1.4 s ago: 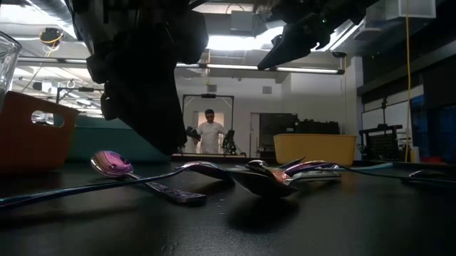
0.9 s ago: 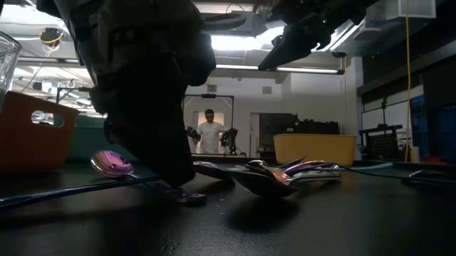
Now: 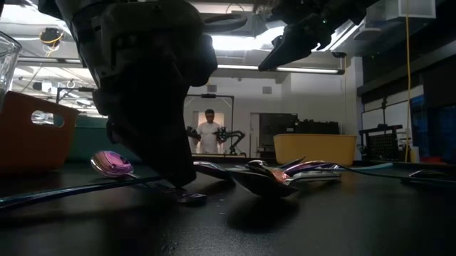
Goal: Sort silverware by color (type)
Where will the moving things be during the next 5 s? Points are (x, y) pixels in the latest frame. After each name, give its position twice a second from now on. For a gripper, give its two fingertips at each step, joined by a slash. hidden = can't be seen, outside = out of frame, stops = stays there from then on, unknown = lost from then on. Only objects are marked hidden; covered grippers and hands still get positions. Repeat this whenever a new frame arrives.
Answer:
large iridescent blue spoon: (118, 185) (117, 181) (115, 177) (114, 173) (162, 97) (210, 21) hidden hidden hidden hidden hidden
robot's left gripper: (187, 189)/(192, 186) (193, 186)/(194, 186) (193, 185)/(194, 185) (198, 178)/(199, 177) (216, 115)/(217, 114) (206, 28)/(207, 27) outside outside outside outside outside
robot's right gripper: (262, 67)/(260, 69) (262, 67)/(260, 69) (262, 67)/(260, 69) (262, 68)/(260, 69) (263, 67)/(262, 67) (275, 34)/(275, 35) (279, 32)/(278, 34) stops

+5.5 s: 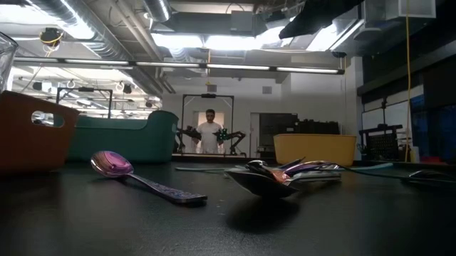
robot's left gripper: outside outside outside outside outside outside outside outside (177, 5)/outside (155, 61)/(180, 59) (127, 133)/(151, 134)

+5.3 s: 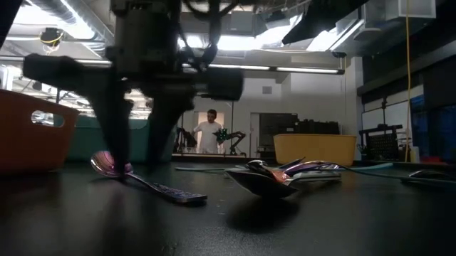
purple spoon with patterned handle: (141, 179) (141, 180) (138, 181) (124, 181) (152, 161) (190, 109) (189, 53) (188, 19) hidden hidden hidden
robot's left gripper: (126, 174)/(149, 175) (123, 181)/(146, 183) (127, 191)/(141, 192) (140, 191)/(142, 191) (176, 164)/(177, 164) (219, 115)/(220, 115) (251, 53)/(252, 52) outside outside outside outside
robot's right gripper: (284, 40)/(283, 42) (284, 40)/(283, 42) (284, 40)/(283, 42) (284, 40)/(283, 42) (284, 40)/(283, 42) (293, 51)/(291, 52) (308, 66)/(305, 67) stops

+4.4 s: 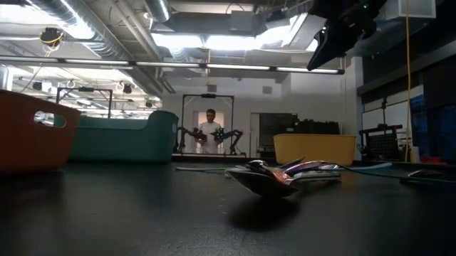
robot's left gripper: outside outside outside outside outside outside outside outside outside (110, 33)/(97, 27) (171, 61)/(166, 60)
robot's right gripper: (310, 68)/(308, 69) (309, 68)/(308, 69) (309, 67)/(307, 69) (309, 67)/(307, 69) (309, 67)/(307, 69) (309, 67)/(307, 69) (309, 67)/(307, 69) (309, 67)/(307, 69) (309, 67)/(308, 69) (313, 64)/(313, 69) (361, 77)/(363, 85)

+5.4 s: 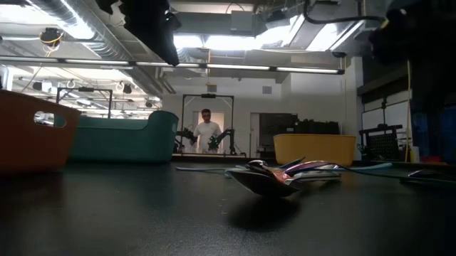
silver spoon with light blue handle: (432, 176) (432, 176) (432, 176) (432, 176) (432, 176) (429, 176) (422, 146) (356, 77) (291, 33) (247, 37) (204, 42)
robot's left gripper: (177, 65)/(173, 64) (177, 65)/(174, 64) (177, 65)/(174, 64) (178, 65)/(174, 64) (178, 65)/(174, 63) (175, 58)/(171, 56) (141, 15)/(136, 10) (111, 18)/(106, 13) (102, 33)/(98, 29) (110, 20)/(107, 15) (129, 5)/outside
robot's right gripper: (421, 104)/(427, 111) (434, 119)/(439, 126) outside outside outside outside outside (352, 60)/(352, 60) (215, 7)/(215, 7) (170, 15)/(170, 15) (169, 6)/(169, 6)

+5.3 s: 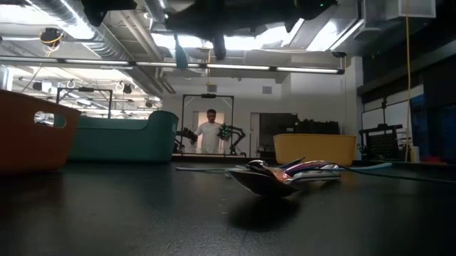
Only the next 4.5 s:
silver spoon with light blue handle: (178, 44) (194, 63) (151, 21) (66, 29) (38, 48) (32, 63) (36, 71) (34, 75) (23, 94) hidden
robot's left gripper: (137, 6)/outside (142, 13)/outside (133, 1)/outside outside outside stops
robot's right gripper: (168, 24)/(168, 24) (178, 42)/(178, 42) outside outside (37, 8)/(37, 8) (32, 42)/(32, 42) (36, 56)/(36, 56) (35, 55)/(36, 57) (32, 52)/(39, 59) (26, 17)/(33, 25)

